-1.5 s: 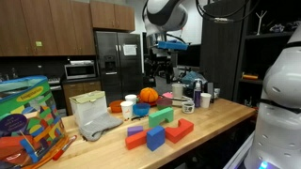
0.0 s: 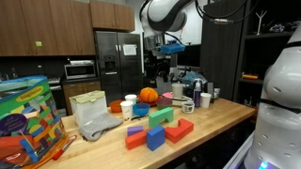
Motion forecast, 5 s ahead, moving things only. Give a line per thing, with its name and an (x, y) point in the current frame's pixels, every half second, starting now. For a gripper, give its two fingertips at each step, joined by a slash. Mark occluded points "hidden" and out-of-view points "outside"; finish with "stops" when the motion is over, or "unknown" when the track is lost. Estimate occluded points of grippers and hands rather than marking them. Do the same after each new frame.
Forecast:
gripper: (165, 83)/(156, 89) (161, 87)/(157, 95) (163, 90)/(164, 98) (164, 96)/(165, 100) (164, 98)/(166, 101) (163, 95)/(168, 102) (162, 95)/(166, 103) (161, 96)/(166, 104) (160, 98)/(167, 105) (160, 103)/(169, 110) (161, 109)/(172, 117)

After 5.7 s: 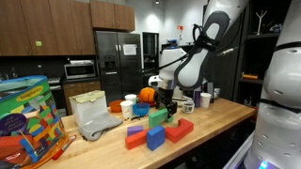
green arch block: (161, 117) (161, 117) (161, 117) (161, 117) (160, 117) (156, 117) (153, 114) (155, 108) (160, 109) (164, 111) (164, 111)
gripper: (158, 109)/(168, 118) (156, 109)/(166, 117) (156, 113)/(166, 120) (158, 116)/(163, 119) (158, 117)/(162, 120) (153, 116)/(158, 119) (149, 112)/(154, 115) (152, 107)/(156, 109) (160, 107)/(163, 110) (161, 109)/(165, 112) (161, 108)/(168, 114)

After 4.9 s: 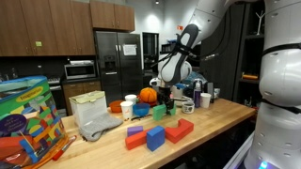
gripper: (161, 109)/(168, 114) (160, 107)/(168, 114) (158, 105)/(167, 112) (155, 102)/(165, 109) (144, 92)/(155, 100) (152, 92)/(164, 98) (153, 93)/(166, 99) (155, 100)/(170, 103) (158, 107)/(174, 109) (154, 105)/(168, 111) (153, 104)/(168, 110)

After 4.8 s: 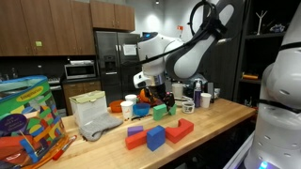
blue rectangular block: (156, 138) (156, 138) (156, 138) (156, 138) (156, 138) (156, 138) (154, 137) (150, 129) (151, 117) (155, 110) (158, 103)
gripper: (153, 104)/(168, 110) (154, 112)/(169, 118) (151, 122)/(166, 130) (148, 123)/(162, 133) (152, 133)/(164, 142) (154, 137)/(160, 141) (152, 136)/(158, 141) (148, 127)/(154, 132) (150, 116)/(155, 121) (154, 110)/(159, 114) (156, 102)/(160, 105)

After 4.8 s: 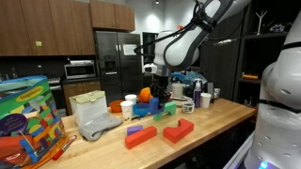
blue rectangular block: (157, 105) (158, 99) (162, 97) (165, 95) (165, 96) (165, 97) (165, 98) (166, 100) (170, 105) (169, 101) (168, 100)
gripper: (155, 105)/(160, 108) (157, 99)/(161, 102) (160, 95)/(165, 98) (164, 95)/(169, 97) (166, 94)/(170, 97) (165, 96)/(169, 98) (164, 97)/(168, 99) (165, 101)/(169, 104) (169, 105)/(173, 108) (168, 102)/(172, 104) (166, 99)/(170, 102)

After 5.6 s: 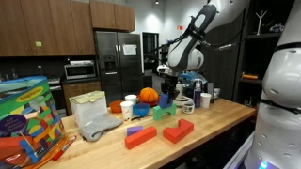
gripper: (165, 100)/(169, 103) (163, 98)/(167, 101) (165, 98)/(169, 101) (164, 96)/(168, 98) (164, 96)/(168, 98) (164, 98)/(168, 100) (165, 99)/(169, 102) (164, 98)/(171, 102) (162, 96)/(171, 101) (159, 96)/(169, 102) (155, 102)/(168, 108)

